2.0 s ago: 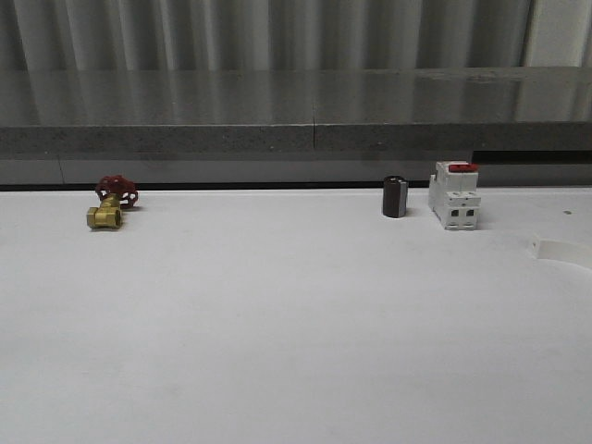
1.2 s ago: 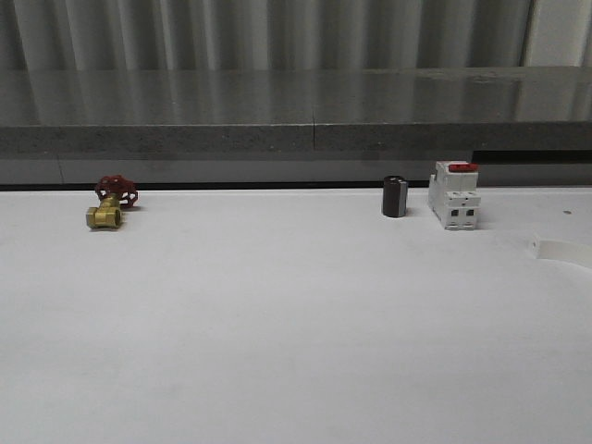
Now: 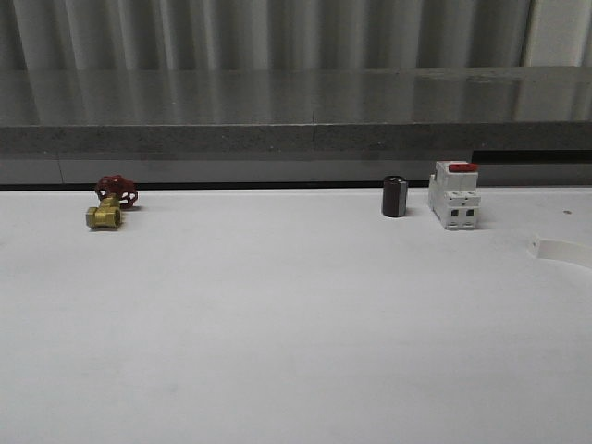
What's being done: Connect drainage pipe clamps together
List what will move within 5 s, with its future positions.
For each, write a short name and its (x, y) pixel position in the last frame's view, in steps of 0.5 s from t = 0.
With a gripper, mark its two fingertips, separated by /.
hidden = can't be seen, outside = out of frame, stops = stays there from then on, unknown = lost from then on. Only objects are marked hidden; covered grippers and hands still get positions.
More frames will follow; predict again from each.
white half-ring pipe clamp: hidden hidden hidden hidden hidden hidden hidden hidden (81, 214) (127, 215) (173, 217)
robot's left gripper: outside outside outside outside outside outside outside outside (74, 229)/(88, 228) (108, 228)/(122, 227) (131, 227)/(144, 225)

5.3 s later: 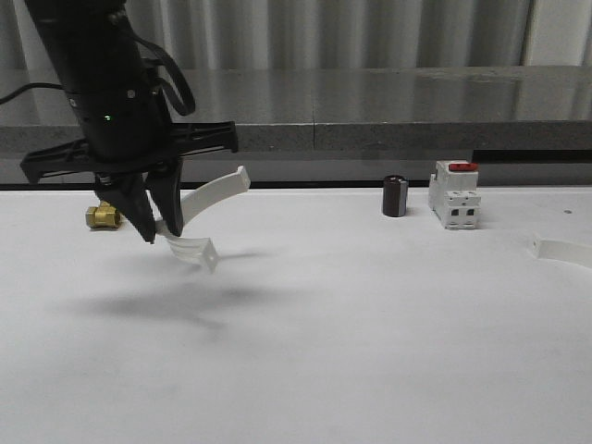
white half-ring pipe clamp: (201, 218) (233, 246) (230, 265) (228, 274) (218, 276) (208, 278) stops
robot's left gripper: (159, 237)/(173, 235) (197, 255)/(210, 254) (194, 273)/(208, 272) (191, 283)/(204, 282) (183, 286)/(209, 285) (169, 285)/(222, 284) (164, 267)/(217, 270) (166, 194)/(220, 198) (134, 108)/(190, 113) outside/(34, 119) outside

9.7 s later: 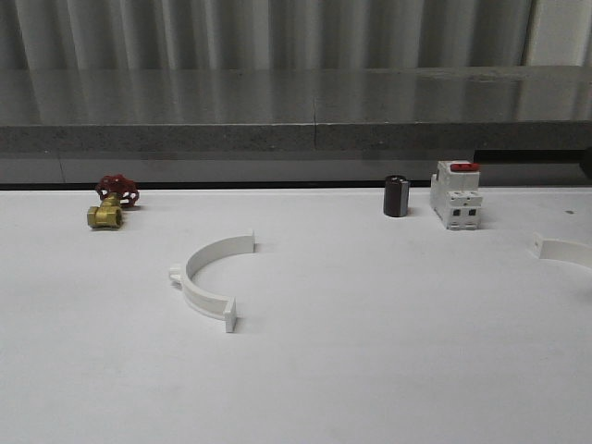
white half-ring pipe clamp: (583, 274) (583, 274) (583, 274) (579, 269) (574, 263) (570, 256) (507, 258) (445, 260) (422, 253) (356, 214) (301, 254)
robot's right gripper: outside outside outside outside outside outside (512, 256)/(538, 257) (461, 263)/(487, 265) (448, 255)/(472, 258) (374, 217)/(397, 221) (322, 253)/(344, 255)

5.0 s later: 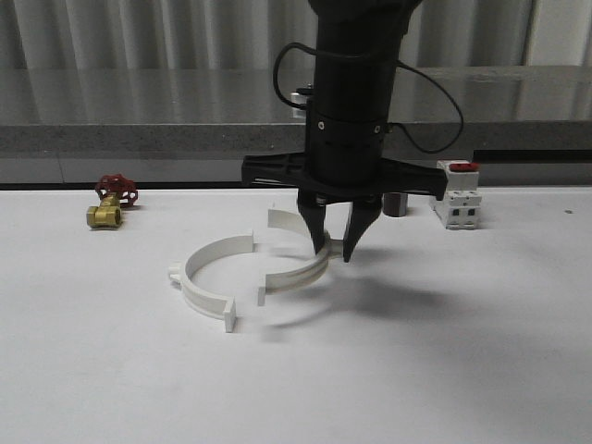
white half-ring pipe clamp: (301, 254) (297, 274) (288, 277) (284, 274) (283, 272) (281, 271) (280, 276) stops
robot's right gripper: (322, 253)/(344, 255) (320, 274)/(342, 276) (312, 275)/(333, 278) (308, 273)/(330, 276) (307, 271)/(328, 275) (306, 270)/(327, 274) (305, 275)/(326, 278) (305, 277)/(325, 281) (304, 277)/(324, 280) (300, 277)/(327, 281) (292, 274)/(329, 280)

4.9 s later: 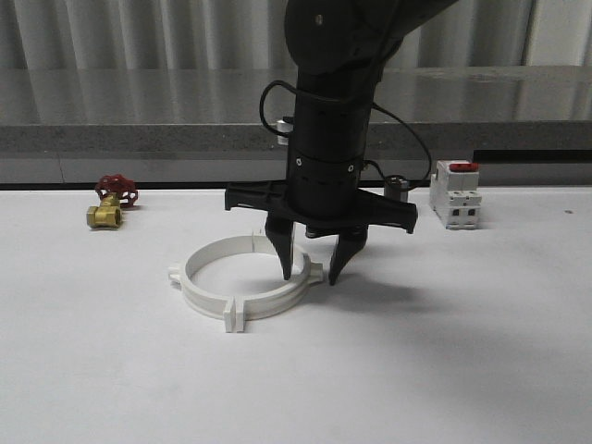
robot's right gripper: (292, 274)/(329, 280) (298, 279)/(336, 285) (291, 233)/(329, 237) (329, 171)/(369, 172) (484, 68)/(531, 68) outside outside outside outside outside outside

